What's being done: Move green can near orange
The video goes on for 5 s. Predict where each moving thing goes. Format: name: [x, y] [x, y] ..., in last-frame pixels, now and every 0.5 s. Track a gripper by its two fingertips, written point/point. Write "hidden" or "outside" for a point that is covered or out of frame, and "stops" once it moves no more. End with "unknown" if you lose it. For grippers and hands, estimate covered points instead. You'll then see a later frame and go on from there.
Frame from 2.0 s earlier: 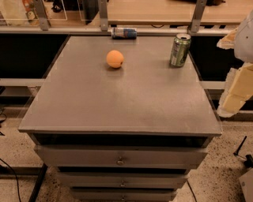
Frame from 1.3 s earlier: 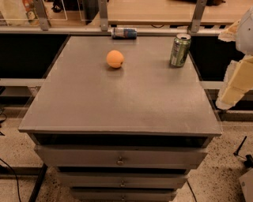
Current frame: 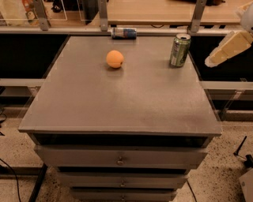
robot gripper: [208, 63]/[237, 11] [207, 59]/[237, 8] [203, 57]/[236, 9] [198, 56]/[233, 12] [193, 56]/[230, 15] [190, 56]/[229, 19] [187, 57]/[224, 24] [184, 58]/[221, 30] [179, 58]/[216, 36] [174, 59]/[210, 41] [168, 60]/[203, 43]

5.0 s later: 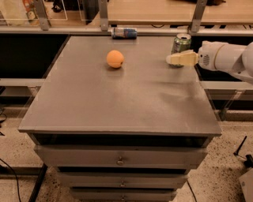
green soda can: [180, 50] [180, 50] [176, 49] [171, 47] [171, 44] [170, 42] [170, 43] [162, 45] [151, 49] [143, 50] [142, 49]
robot gripper: [168, 60]/[203, 43] [162, 60]/[194, 40] [157, 57]/[184, 38] [156, 51]/[176, 35] [159, 43]/[171, 33] [161, 37]/[167, 32] [161, 38]/[166, 32] [154, 40]/[160, 34] [143, 45]/[149, 37] [135, 46]/[141, 38] [134, 45]/[140, 37]

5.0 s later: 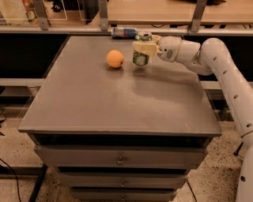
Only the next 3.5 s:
green soda can: [142, 49] [139, 46] [136, 45] [135, 47] [134, 50] [134, 52] [134, 54] [135, 56]
robot gripper: [134, 45]/[140, 37] [131, 43]/[137, 35] [128, 41]/[134, 33] [126, 44]/[132, 35] [126, 47]/[132, 38] [126, 50]/[132, 40] [125, 52]/[132, 41] [128, 60]/[138, 37]

